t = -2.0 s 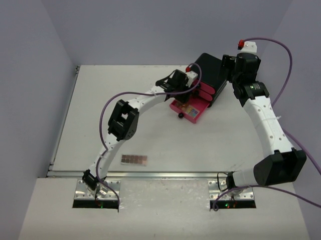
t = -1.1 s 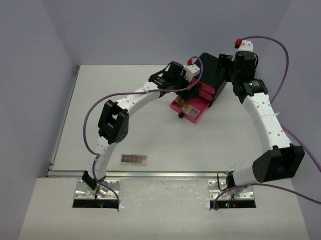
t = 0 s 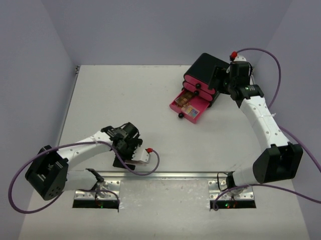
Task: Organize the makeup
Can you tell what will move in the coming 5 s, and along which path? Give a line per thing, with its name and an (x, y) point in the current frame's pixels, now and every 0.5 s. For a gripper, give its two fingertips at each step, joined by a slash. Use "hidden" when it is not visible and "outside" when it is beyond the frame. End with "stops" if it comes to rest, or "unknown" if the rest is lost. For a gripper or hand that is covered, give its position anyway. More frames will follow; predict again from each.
long nude eyeshadow palette: (134, 160) (134, 161) (145, 149) (177, 111) (188, 108) (193, 103) (189, 106) (187, 109) (188, 109) (189, 109) (192, 109)
robot's left gripper: (131, 151)/(124, 167) (134, 151)/(130, 166) (141, 147)/(140, 154) (173, 112)/(174, 120) (184, 107)/(187, 112) (190, 100)/(195, 105) (185, 103)/(189, 109) (182, 107)/(186, 113) (183, 107)/(187, 113) (184, 101)/(192, 111) (187, 100)/(188, 102)
robot's right gripper: (210, 84)/(227, 88) (212, 87)/(230, 90) (213, 87)/(231, 90) (212, 87)/(229, 91) (210, 86)/(227, 90) (210, 88)/(227, 92) (210, 90)/(228, 94) (210, 91)/(227, 96) (211, 92)/(228, 96) (212, 93)/(229, 97) (212, 96)/(230, 100)

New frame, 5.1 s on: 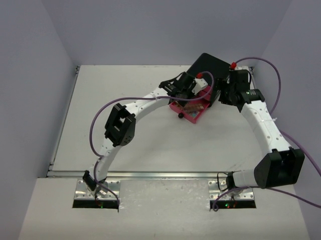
pink drawer with black knob: (190, 106) (190, 106) (189, 107) (189, 109) (189, 109) (189, 109) (189, 108) (189, 108) (190, 107) (193, 103) (196, 99)
robot's left gripper: (187, 101)/(188, 103) (186, 107)/(186, 107) (182, 110)/(182, 110) (184, 108)/(185, 110) (183, 100)/(185, 102) (167, 123)/(171, 128) (176, 124)/(181, 129) (179, 120)/(183, 123) (180, 118)/(183, 120) (185, 112)/(188, 114) (191, 101)/(197, 104)
robot's right gripper: (212, 97)/(230, 101) (214, 100)/(232, 104) (214, 100)/(232, 104) (214, 100)/(232, 104) (212, 87)/(230, 91) (210, 71)/(226, 76) stops

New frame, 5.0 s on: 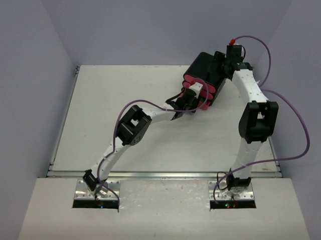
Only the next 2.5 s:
robot's left gripper: (191, 102)/(196, 105) (191, 95)/(200, 99) (188, 98)/(199, 103) (181, 88)/(193, 98) (98, 89)/(114, 91) (81, 115)/(97, 114)
robot's right gripper: (210, 70)/(224, 75) (210, 70)/(224, 75) (210, 70)/(224, 75) (215, 72)/(230, 78) (244, 104)/(258, 116) (240, 105)/(254, 117)

